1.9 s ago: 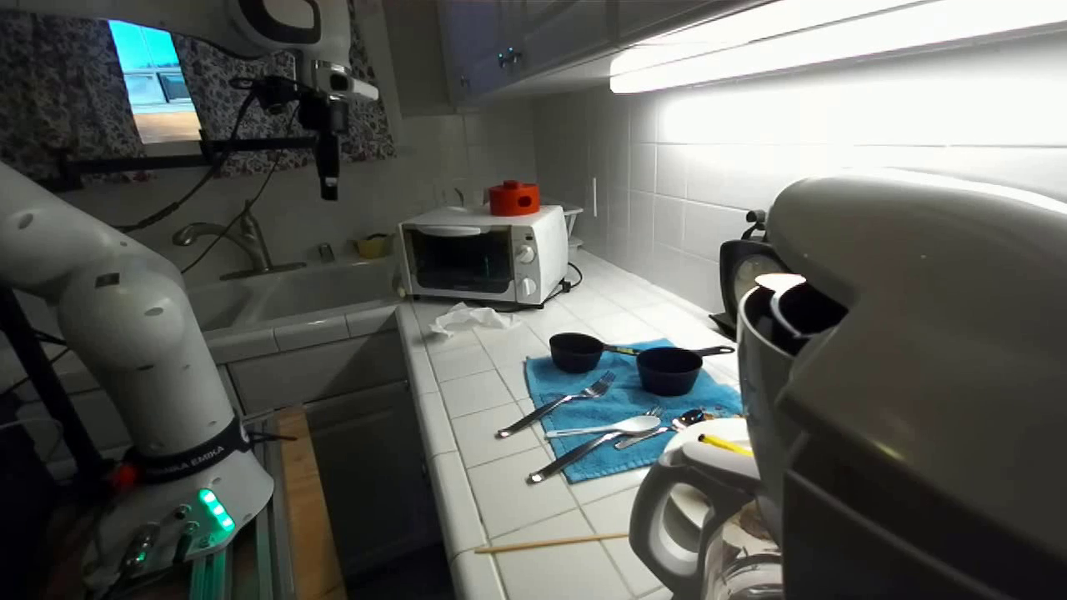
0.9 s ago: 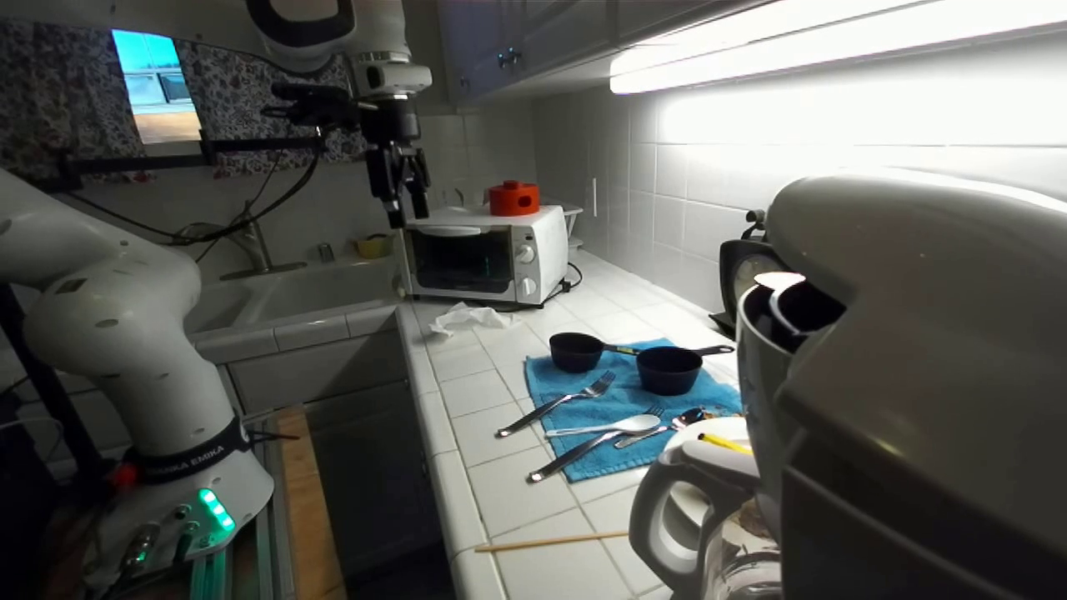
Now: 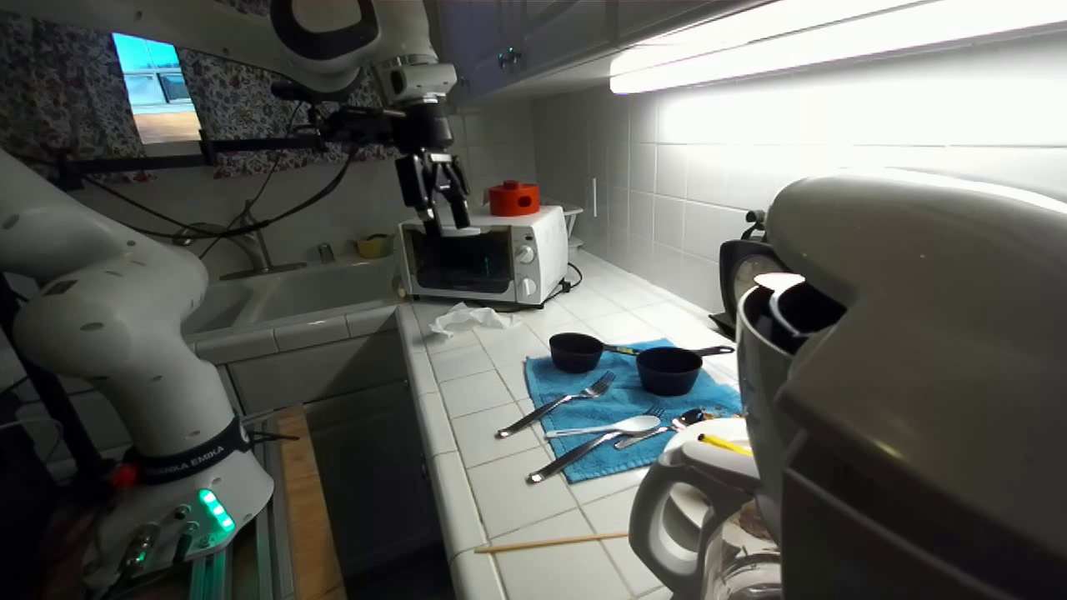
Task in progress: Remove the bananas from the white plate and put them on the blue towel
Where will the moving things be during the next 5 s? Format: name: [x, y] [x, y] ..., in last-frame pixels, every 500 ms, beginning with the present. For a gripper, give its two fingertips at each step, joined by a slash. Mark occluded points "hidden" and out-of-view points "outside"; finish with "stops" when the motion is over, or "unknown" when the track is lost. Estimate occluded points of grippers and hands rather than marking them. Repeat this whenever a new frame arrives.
gripper: [439, 237]/[465, 228] [505, 284]/[535, 265] [519, 294]/[548, 272] [537, 301]/[565, 276] [607, 352]/[631, 313] [661, 395]/[677, 351] [675, 399]/[689, 354] [731, 426]/[732, 376] [784, 460]/[770, 406] [830, 497]/[804, 439] [862, 522]/[831, 461]

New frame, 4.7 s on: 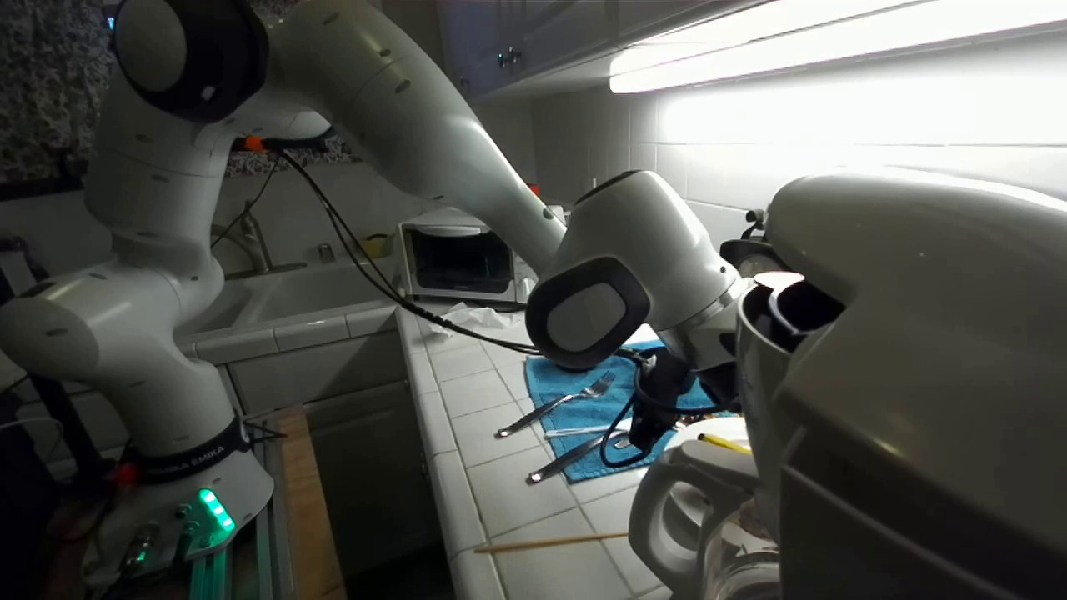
bunch of yellow bananas: [760, 447] [760, 447] [760, 447] [764, 442] [768, 436] [756, 421] [741, 405] [721, 383] [677, 350] [619, 351] [607, 375]
gripper: [844, 510]/[814, 451] [869, 520]/[837, 458] [875, 507]/[847, 454] [877, 492]/[865, 470] [880, 459]/[876, 451] [867, 408]/[863, 401] [820, 360]/[816, 355] [771, 321]/[769, 316] [703, 293]/[700, 289] [637, 304]/[634, 301] [624, 325]/[621, 321]

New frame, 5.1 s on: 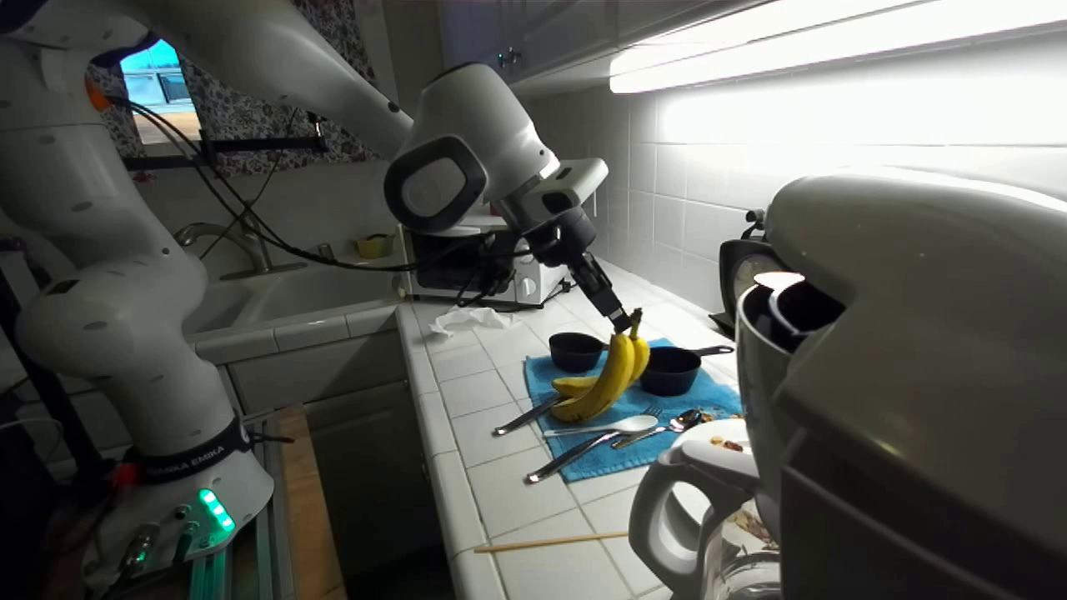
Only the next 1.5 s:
bunch of yellow bananas: [605, 378] [629, 388] stops
gripper: [625, 326]/[622, 321] [628, 336]/[618, 317] [609, 335]/[602, 309] [569, 312]/[568, 293]

